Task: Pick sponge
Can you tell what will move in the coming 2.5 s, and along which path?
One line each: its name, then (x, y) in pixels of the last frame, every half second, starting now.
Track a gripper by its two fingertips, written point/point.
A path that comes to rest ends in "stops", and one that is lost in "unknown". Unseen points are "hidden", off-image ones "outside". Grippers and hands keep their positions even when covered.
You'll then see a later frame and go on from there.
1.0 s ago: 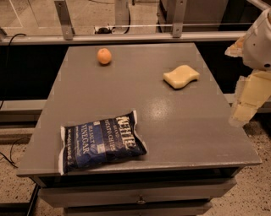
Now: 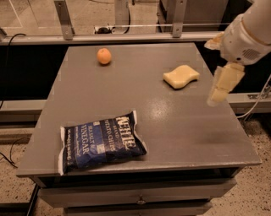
yellow sponge: (181, 77) (181, 77) (181, 77) (181, 76) (182, 70) (182, 66)
robot gripper: (211, 104)/(205, 46) (196, 93)/(192, 46) (185, 87)/(184, 49) (182, 88)/(181, 55) (181, 83)/(181, 57) (181, 78)/(181, 57)

